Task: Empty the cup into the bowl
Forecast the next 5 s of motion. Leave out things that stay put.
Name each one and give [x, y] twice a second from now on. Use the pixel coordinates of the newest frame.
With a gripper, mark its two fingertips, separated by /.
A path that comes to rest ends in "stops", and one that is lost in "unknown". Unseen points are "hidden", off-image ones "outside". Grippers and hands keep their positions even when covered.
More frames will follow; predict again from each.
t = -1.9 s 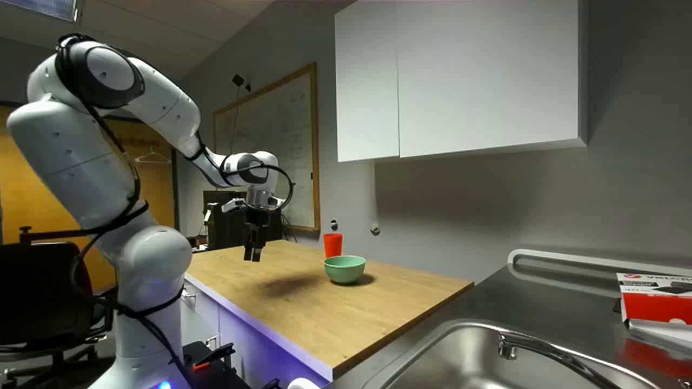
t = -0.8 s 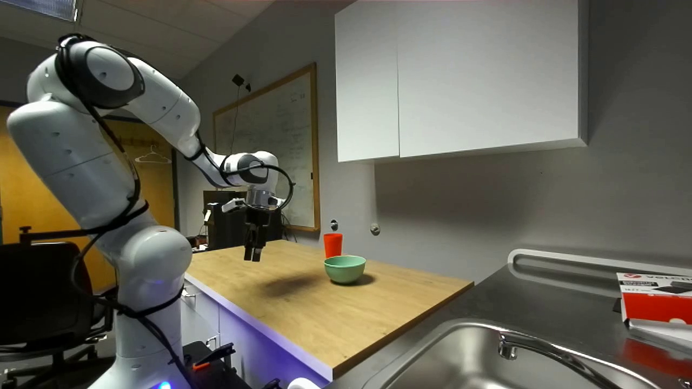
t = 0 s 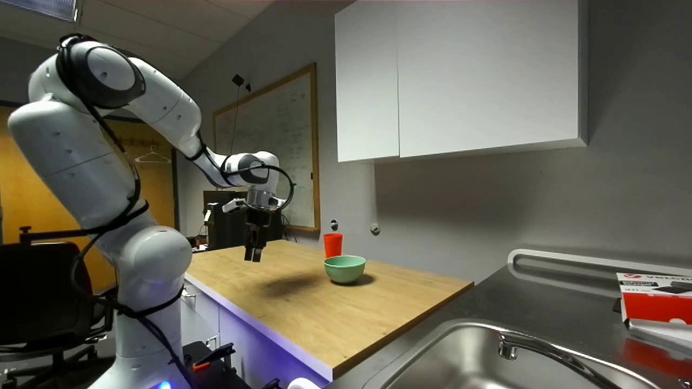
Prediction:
gripper: [257, 261]/[249, 260] [265, 255]/[257, 253] [279, 238]/[269, 237] [297, 222]/[286, 221] [311, 219]/[299, 218] [320, 221]/[308, 220] [326, 229]/[314, 227] [332, 232]/[320, 230] [335, 239]/[323, 236] [330, 243]/[325, 242] [329, 242]/[328, 241]

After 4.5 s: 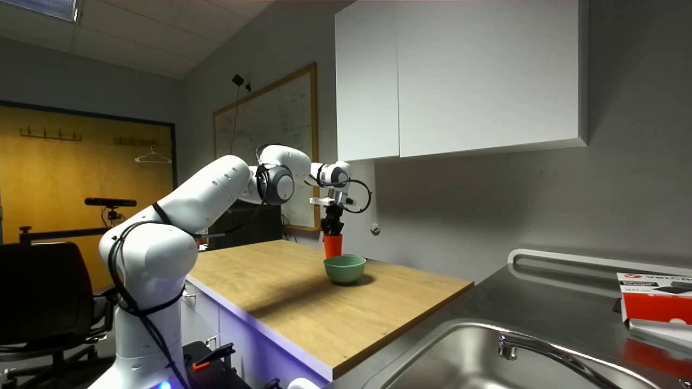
red plastic cup: [333, 249] [336, 245] [339, 241] [343, 239] [348, 248] [348, 249] [340, 250] [326, 244] [322, 238] [326, 231] [332, 229]
gripper: [331, 243]/[325, 241] [328, 242]/[328, 242] [332, 235]/[332, 235] [339, 231]/[338, 231] [346, 240]/[345, 240] [347, 242]/[347, 242] [338, 243]/[338, 242] [320, 237]/[320, 236] [316, 232]/[315, 231] [320, 224]/[319, 223] [325, 222]/[324, 221]

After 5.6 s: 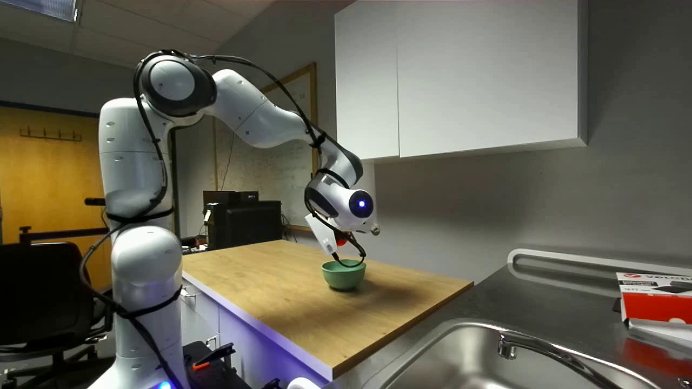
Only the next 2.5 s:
red plastic cup: [339, 233] [341, 230] hidden hidden hidden [332, 221]

